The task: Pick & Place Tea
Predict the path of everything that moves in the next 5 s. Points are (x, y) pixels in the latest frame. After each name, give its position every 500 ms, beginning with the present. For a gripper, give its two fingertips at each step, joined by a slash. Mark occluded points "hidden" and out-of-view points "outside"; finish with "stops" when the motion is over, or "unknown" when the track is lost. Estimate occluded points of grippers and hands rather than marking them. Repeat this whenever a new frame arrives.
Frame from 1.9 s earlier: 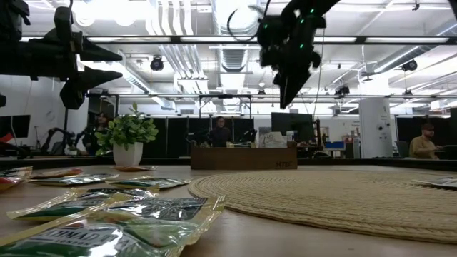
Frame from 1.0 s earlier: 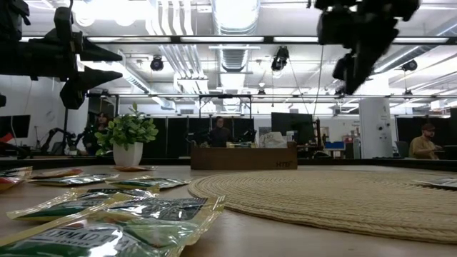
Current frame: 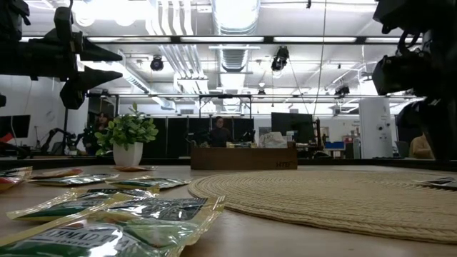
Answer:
green and yellow tea packet: (446, 183) (447, 183) (438, 184) (430, 184) (422, 184) (420, 184) (419, 184) (417, 184) (415, 184) (417, 181) (393, 170)
round woven placemat: (353, 198) (353, 198) (345, 199) (337, 199) (330, 199) (328, 199) (326, 199) (324, 199) (323, 199) (327, 199) (335, 196)
green foil tea packet: (149, 183) (149, 183) (140, 183) (132, 183) (124, 183) (120, 183) (115, 183) stops
robot's right gripper: outside/(447, 162) outside/(450, 174) outside/(456, 190) (437, 190)/(426, 192) (424, 166)/(413, 171) (446, 175)/(423, 183) (444, 186)/(425, 190) (432, 169)/(414, 176) (435, 181)/(414, 185) (429, 195)/(424, 195) (400, 163)/(400, 163)

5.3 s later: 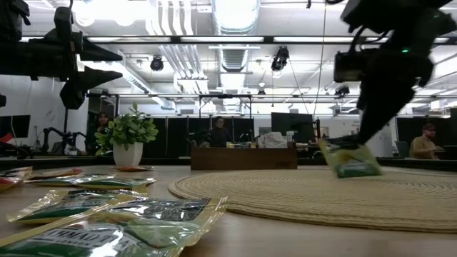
green and yellow tea packet: (350, 158) (289, 126) (261, 114) (251, 130) (242, 146) stops
robot's right gripper: (359, 143)/(359, 143) (301, 116)/(301, 116) (272, 105)/(272, 105) (254, 126)/(254, 126) (252, 137)/(252, 137) (255, 139)/(255, 139) (258, 136)/(259, 138) (254, 110)/(256, 114) (246, 82)/(247, 94) (236, 36)/(238, 67) (231, 76)/(229, 115)

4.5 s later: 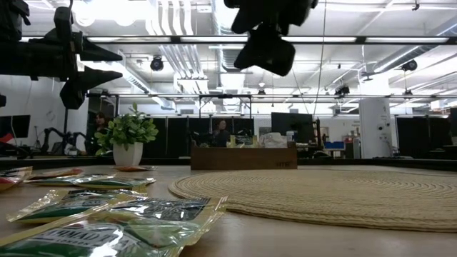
robot's right gripper: (236, 36)/(238, 67) (231, 76)/(229, 115) (238, 71)/(230, 128) (194, 104)/(206, 141) (197, 173)/(213, 200) (212, 181)/(224, 204) (191, 148)/(204, 181) (197, 185)/(207, 207) (213, 203)/(217, 216) (219, 210)/(221, 220) (206, 200)/(209, 213)

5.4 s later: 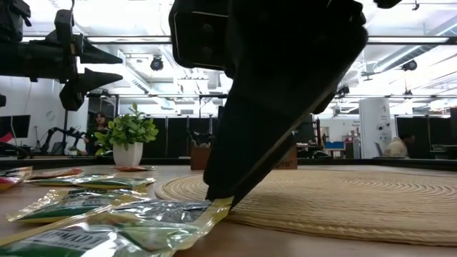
lemon and lime tea packet: (119, 232) (122, 234) (125, 236) (125, 207) (149, 118) (173, 86) (195, 89) (205, 170) stops
robot's right gripper: (221, 193)/(217, 215) (243, 226)/(242, 229) (236, 224)/(236, 224) (198, 137)/(198, 137) (176, 55)/(176, 55) (170, 29)/(170, 29) (214, 31)/(214, 31) (229, 42)/(229, 42) (217, 73)/(217, 74) (219, 107)/(218, 113) (206, 149)/(204, 152)

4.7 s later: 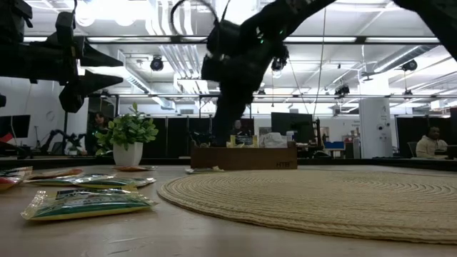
lemon and lime tea packet: (205, 170) (205, 170) (205, 170) (207, 170) (208, 168) (206, 128) (236, 132) (244, 143) stops
round woven placemat: (331, 199) (331, 199) (331, 199) (325, 197) stops
robot's right gripper: (214, 127)/(213, 133) (207, 156)/(206, 155) (209, 161)/(206, 161) (212, 175)/(212, 171) (210, 168)/(210, 168) (207, 116)/(207, 116) (238, 127)/(238, 127) (245, 141)/(245, 141) (245, 144)/(245, 143) (244, 147)/(246, 144) (242, 135)/(244, 133)

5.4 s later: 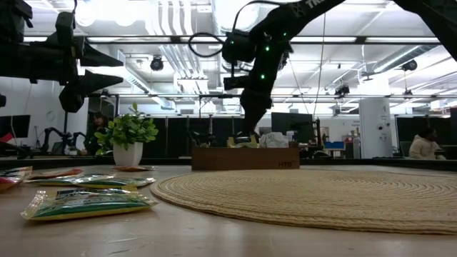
lemon and lime tea packet: (243, 145) (244, 145) (247, 147) (248, 148) stops
robot's right gripper: (246, 134)/(247, 131) (252, 149)/(253, 145) (255, 148)/(256, 143) (247, 134)/(248, 130) (251, 152)/(251, 146) (243, 138)/(244, 134) (218, 87)/(218, 96) (212, 58)/(207, 76) (191, 38)/(184, 61) (171, 46)/(169, 74) (148, 98)/(153, 124)

